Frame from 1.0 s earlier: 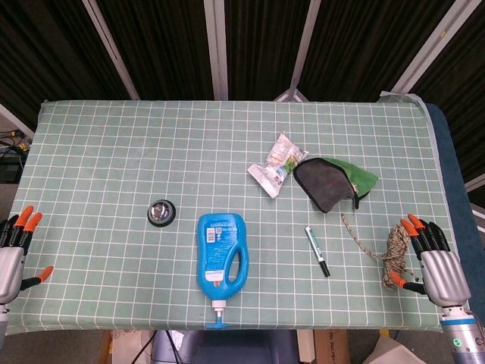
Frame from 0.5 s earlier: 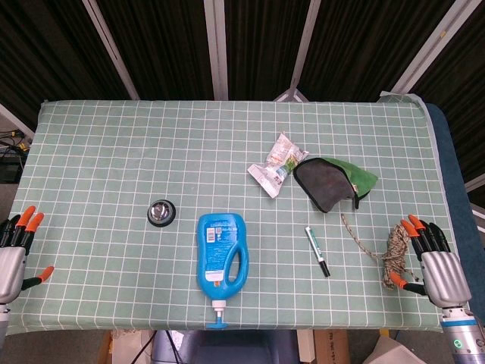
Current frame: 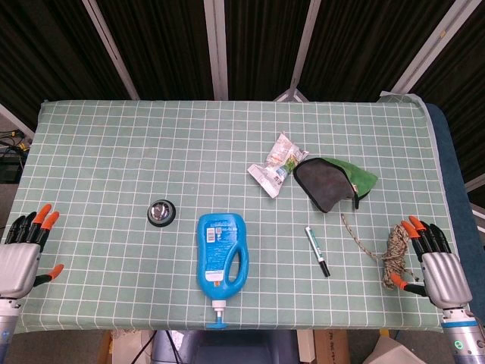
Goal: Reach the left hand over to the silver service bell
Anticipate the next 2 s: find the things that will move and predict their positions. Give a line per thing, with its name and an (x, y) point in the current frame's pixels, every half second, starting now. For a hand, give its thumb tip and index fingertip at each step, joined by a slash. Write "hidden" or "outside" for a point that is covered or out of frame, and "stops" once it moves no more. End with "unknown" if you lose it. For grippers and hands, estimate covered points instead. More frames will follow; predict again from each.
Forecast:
left robot hand: (62, 265)/(58, 212) (111, 239)/(122, 200) (140, 231)/(157, 199) (144, 235)/(162, 203) (144, 233)/(162, 202)

